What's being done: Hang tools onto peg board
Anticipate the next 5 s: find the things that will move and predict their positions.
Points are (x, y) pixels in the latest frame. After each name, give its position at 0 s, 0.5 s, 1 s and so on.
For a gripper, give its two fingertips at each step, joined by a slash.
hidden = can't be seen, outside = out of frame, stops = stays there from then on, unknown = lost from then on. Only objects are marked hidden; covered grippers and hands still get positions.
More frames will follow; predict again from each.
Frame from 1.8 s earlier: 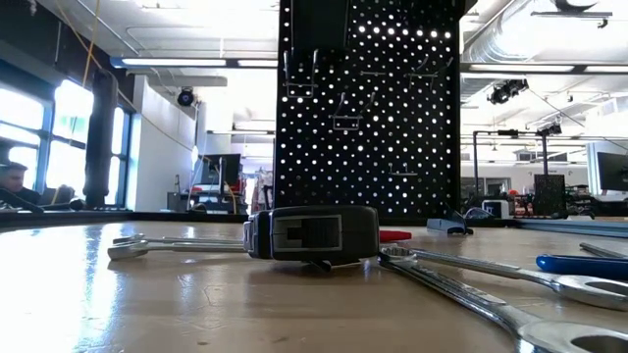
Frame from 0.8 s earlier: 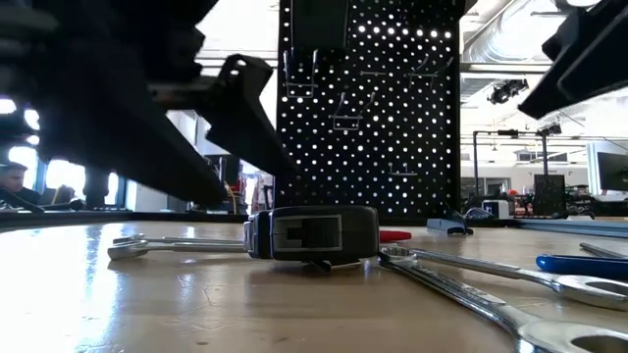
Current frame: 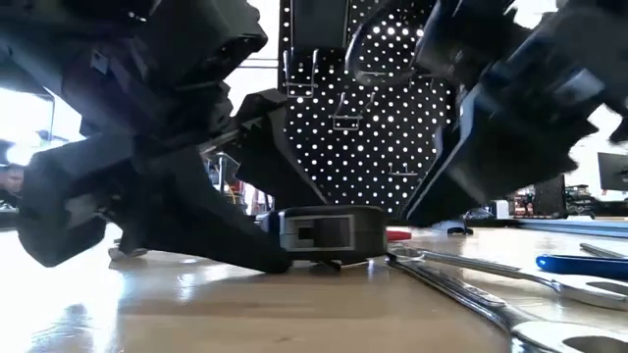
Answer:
black tape measure: (322, 234) (310, 224) (299, 220) (286, 211) (275, 172) (274, 101) (273, 40) hidden hidden hidden hidden
medium silver combination wrench: (196, 248) (196, 248) (207, 245) (215, 242) stops
robot's left gripper: (325, 215)/(290, 271) (334, 225)/(304, 278) (334, 218)/(322, 258) (319, 226)/(311, 248) (319, 159)/(313, 174) (319, 64)/(316, 71) outside outside outside outside outside
robot's right gripper: (410, 226)/(403, 224) (347, 225)/(346, 225) (299, 154)/(299, 157) (341, 162)/(340, 165) (391, 200)/(389, 200) (419, 213)/(415, 214) (427, 164)/(430, 164) (387, 169)/(393, 170) (347, 77)/(349, 93) outside outside/(286, 15)

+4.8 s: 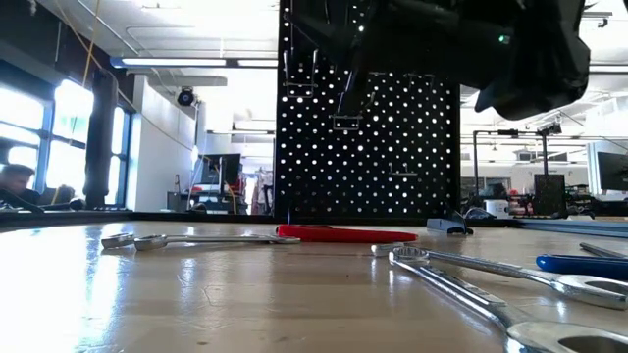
black tape measure: hidden hidden hidden hidden hidden hidden hidden (232, 3) (285, 8) (373, 16) (439, 73)
robot's left gripper: outside outside outside outside outside outside outside outside outside outside outside/(249, 1)
robot's right gripper: outside/(288, 17) outside outside outside outside outside outside outside outside outside (416, 27)/(416, 27)

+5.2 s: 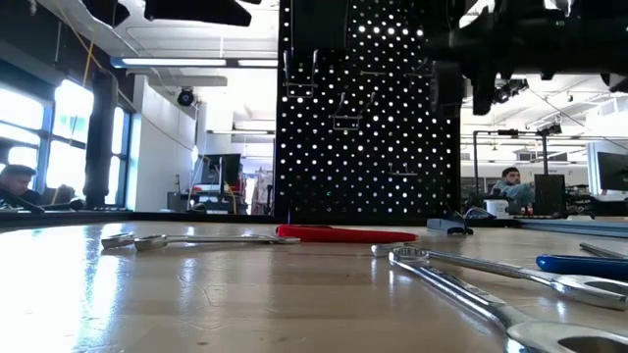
black tape measure: (446, 90) (457, 101) (484, 107) (471, 106) (462, 109) (473, 126) (445, 110) (457, 97) (481, 96) (489, 102) (491, 110)
robot's left gripper: outside/(251, 15) (263, 2)/(251, 22) (269, 11)/(258, 29) (270, 14)/(260, 32) (274, 20)/(266, 35) (282, 16)/(275, 28) (287, 7)/(281, 18) (289, 1)/(284, 11) outside/(280, 4) stops
robot's right gripper: (419, 49)/(419, 49) (437, 58)/(437, 58) (466, 69)/(466, 69) (457, 62)/(457, 62) (441, 69)/(441, 69) (452, 87)/(452, 87) (419, 82)/(419, 82) (441, 74)/(441, 74) (459, 69)/(459, 69) (469, 70)/(469, 70) (470, 75)/(470, 75)

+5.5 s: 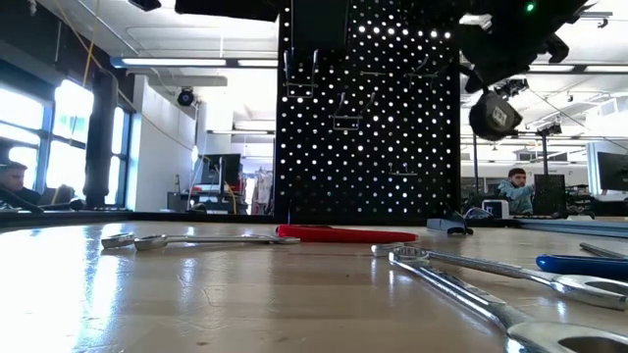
black tape measure: (494, 117) (484, 125) (475, 133) (467, 138) (461, 139) (450, 140) (433, 138) (448, 143) (443, 143) (451, 143) (462, 143)
robot's left gripper: (285, 1)/(277, 11) (278, 16)/(269, 27) (277, 18)/(267, 29) (277, 18)/(267, 29) (275, 23)/(265, 33) (271, 31)/(260, 42) (269, 35)/(258, 46) (239, 79)/(221, 84) (211, 197)/(189, 200) (220, 236)/(206, 249) (217, 228)/(209, 241)
robot's right gripper: (467, 90)/(467, 90) (459, 96)/(459, 96) (457, 101)/(460, 101) (452, 101)/(464, 100) (451, 102)/(471, 99) (459, 98)/(479, 95) (472, 91)/(491, 89) (503, 71)/(515, 79) (565, 63)/(553, 77) (588, 138)/(575, 140) (573, 123)/(563, 128)

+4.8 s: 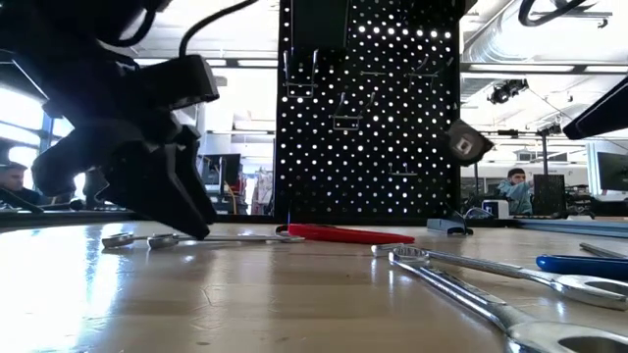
black tape measure: (467, 143) (455, 142) (459, 143) (448, 142) (446, 141) (450, 142) (454, 142) (462, 144) (449, 142) stops
medium silver combination wrench: (227, 239) (227, 239) (227, 239) (233, 239) (249, 224) (271, 200) (292, 176) (318, 79) (318, 73) (333, 75) (349, 77)
small silver combination wrench: (188, 239) (195, 237) (195, 237) (199, 237) (203, 238) (206, 239) stops
robot's left gripper: (217, 216)/(208, 229) (226, 218)/(218, 232) (216, 244)/(217, 252) (206, 255)/(203, 260) (230, 234)/(228, 235) (243, 220)/(241, 221) (270, 175)/(267, 176) (288, 80)/(283, 83) (286, 71)/(280, 74) (301, 70)/(295, 75) (328, 63)/(324, 67)
robot's right gripper: (579, 128)/(567, 132) (575, 122)/(564, 128) (576, 124)/(564, 129) (567, 111)/(557, 118) (534, 96)/(528, 106) (482, 106)/(480, 110) (479, 99)/(475, 107) (473, 73)/(462, 106) (382, 19)/(384, 79) (339, 45)/(349, 97) (335, 58)/(342, 96)

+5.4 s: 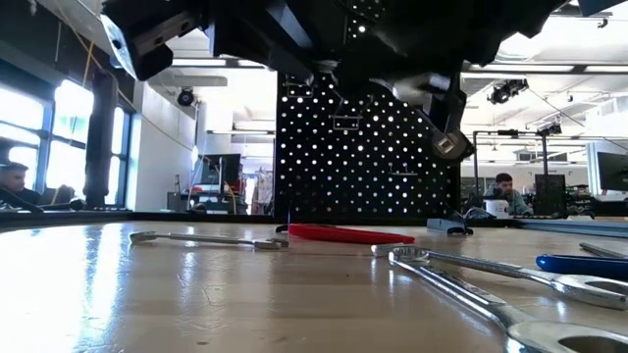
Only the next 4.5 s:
medium silver combination wrench: (361, 79) (374, 92) (423, 77) (478, 30) (493, 3) hidden hidden hidden (511, 28) (482, 47)
robot's left gripper: (326, 65)/(321, 69) (329, 60)/(317, 70) (301, 42)/(280, 59) (248, 31)/(229, 39) (227, 44)/(210, 45) (229, 52)/(213, 54) (235, 60)/(224, 60) (242, 62)/(234, 60) (251, 62)/(244, 60) (253, 58)/(245, 56)
robot's right gripper: (335, 81)/(336, 86) (362, 120)/(362, 121) (425, 107)/(425, 108) (474, 35)/(474, 36) (486, 17)/(486, 17) outside outside outside (495, 23)/(494, 23) (470, 54)/(469, 55)

